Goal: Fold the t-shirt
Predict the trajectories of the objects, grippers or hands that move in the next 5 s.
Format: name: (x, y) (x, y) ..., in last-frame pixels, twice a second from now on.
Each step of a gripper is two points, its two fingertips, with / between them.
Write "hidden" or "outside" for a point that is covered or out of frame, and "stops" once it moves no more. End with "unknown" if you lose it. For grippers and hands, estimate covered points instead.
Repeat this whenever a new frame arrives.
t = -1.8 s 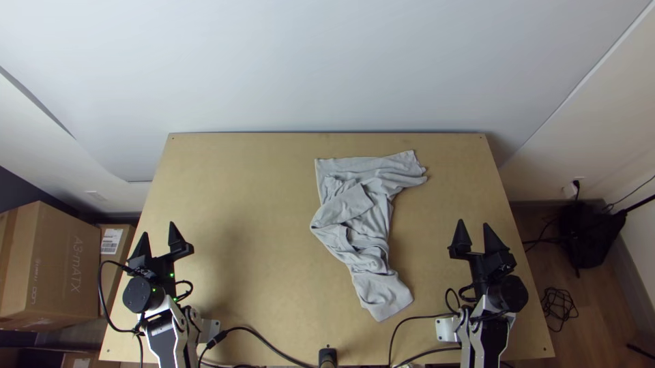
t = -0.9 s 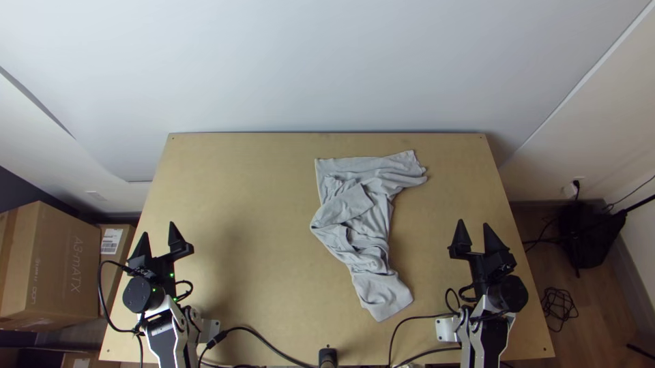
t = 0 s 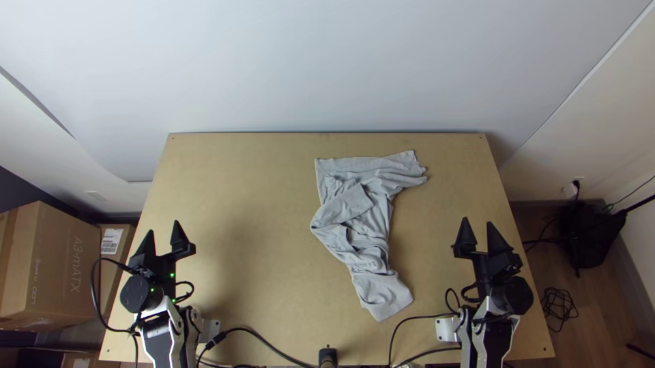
robot's left gripper: (154, 230)/(183, 220) (126, 198)/(159, 189) (130, 176)/(161, 163) (142, 190)/(171, 174) (139, 193)/(168, 177) (139, 195)/(168, 178) (138, 196)/(167, 179) (178, 183)/(207, 174) (240, 175)/(268, 176) (293, 171)/(318, 176) (333, 179)/(357, 185)
robot's right gripper: (463, 216)/(489, 221) (490, 188)/(521, 190) (445, 140)/(470, 145) (358, 174)/(382, 180) (316, 209)/(343, 214) (303, 218)/(329, 224) (302, 220)/(328, 225) (337, 196)/(361, 207) (378, 214)/(401, 228) (390, 243)/(415, 253) (382, 265)/(407, 267)

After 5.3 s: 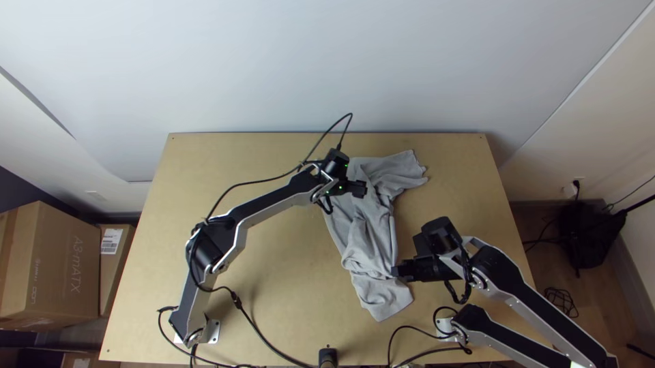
light grey t-shirt: (366, 221) (366, 221) (358, 210) (325, 160) (333, 211) (334, 219) stops
robot's left gripper: (344, 185)/(368, 191) (352, 194)/(376, 199) (314, 139)/(341, 136) (273, 105)/(303, 99) (282, 211)/(307, 216) (321, 248)/(342, 261) (315, 201)/(338, 206) (269, 206)/(289, 206) (265, 211)/(285, 213) (268, 215)/(288, 218) (272, 211)/(292, 214)
robot's right gripper: (378, 274)/(402, 272) (374, 277)/(399, 272) (402, 218)/(402, 218) (418, 145)/(418, 145) (394, 211)/(416, 209) (426, 204)/(426, 204) (436, 213)/(436, 213) (437, 213)/(437, 213) (438, 213)/(438, 213) (429, 208)/(447, 217) (439, 213)/(439, 213)

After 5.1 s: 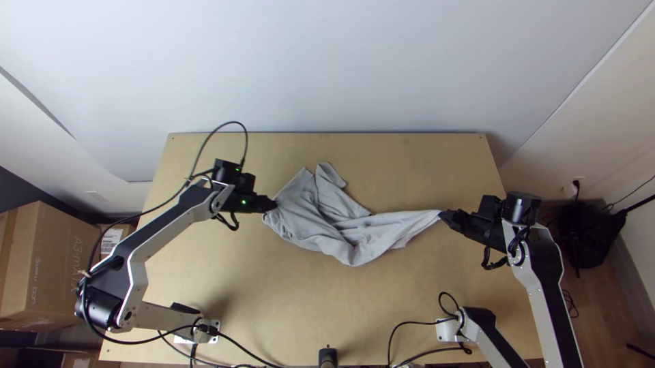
light grey t-shirt: (337, 221) (327, 194) (303, 153) (290, 115) (303, 153) (321, 211) (339, 269) (337, 250) (336, 232) (337, 226) (337, 226)
robot's left gripper: (267, 207)/(287, 209) (222, 158)/(246, 153) (159, 106)/(192, 97) (102, 69)/(144, 56) (19, 104)/(65, 84) (72, 188)/(111, 183) (207, 225)/(234, 225) (228, 188)/(252, 183) (239, 168)/(260, 161) (241, 142)/(264, 135) (224, 138)/(248, 128)
robot's right gripper: (430, 208)/(447, 217) (447, 182)/(447, 182) (447, 107)/(447, 107) (430, 40)/(458, 46) (571, 44)/(600, 36) (554, 106)/(556, 104) (435, 164)/(435, 164) (422, 153)/(424, 154) (407, 131)/(425, 142) (428, 118)/(446, 133) (450, 159)/(472, 177)

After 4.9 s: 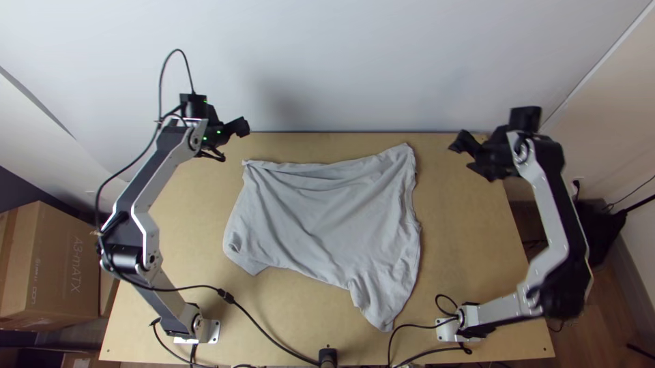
light grey t-shirt: (337, 226) (337, 226) (337, 226) (337, 226) (337, 226) (337, 225) (337, 225) (336, 215) (335, 198) (334, 181) (326, 141)
robot's left gripper: (229, 138)/(253, 128) (208, 164)/(234, 153) (199, 184)/(226, 175) (196, 200)/(223, 192) (193, 232)/(223, 229) (198, 258)/(225, 261) (207, 254)/(233, 258) (221, 249)/(246, 255) (210, 236)/(236, 241) (201, 202)/(201, 202) (168, 124)/(168, 124)
robot's right gripper: (446, 146)/(466, 164) (432, 244)/(458, 259) (413, 266)/(439, 275) (403, 266)/(428, 275) (399, 270)/(423, 276) (401, 262)/(426, 270) (403, 257)/(428, 265) (405, 255)/(429, 264) (413, 243)/(437, 253) (425, 172)/(448, 181) (443, 89)/(472, 94)

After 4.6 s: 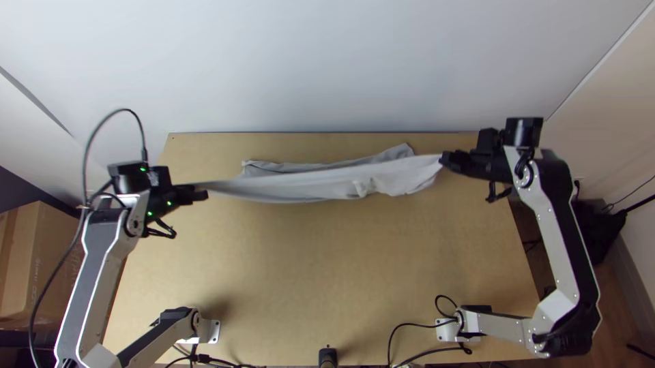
light grey t-shirt: (334, 178) (324, 132) (319, 102) (316, 104) (317, 110) (313, 228) (327, 255) (337, 246) (333, 228) (331, 218) (331, 217)
robot's left gripper: (192, 189)/(197, 188) (162, 111)/(162, 111) (107, 53)/(107, 53) (105, 55)/(105, 55) (20, 56)/(20, 56) outside (197, 175)/(197, 175) (234, 175)/(234, 175) (230, 156)/(249, 154) (239, 142)/(239, 142) (227, 155)/(249, 148)
robot's right gripper: (427, 155)/(452, 163) (449, 73)/(480, 78) (499, 7)/(538, 12) (496, 24)/(533, 32) (565, 24)/(607, 30) (628, 164)/outside (432, 154)/(458, 157) (405, 155)/(426, 162) (401, 141)/(420, 149) (399, 129)/(417, 137) (399, 136)/(418, 147)

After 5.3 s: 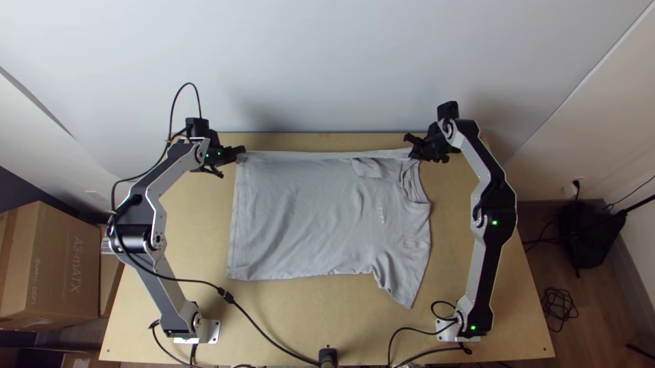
robot's left gripper: (225, 161)/(247, 154) (227, 181)/(246, 176) (235, 184)/(235, 184) (219, 191)/(242, 187) (190, 185)/(217, 180) (190, 195)/(217, 191) (188, 199)/(215, 196) (199, 239)/(226, 245) (205, 273)/(228, 286) (217, 270)/(238, 283) (218, 263)/(239, 273)
robot's right gripper: (399, 150)/(419, 161) (401, 165)/(421, 175) (404, 179)/(424, 190) (406, 180)/(427, 190) (428, 195)/(450, 209) (422, 254)/(447, 268) (411, 268)/(436, 278) (404, 266)/(429, 275) (405, 266)/(430, 274) (405, 266)/(430, 274) (409, 262)/(433, 271)

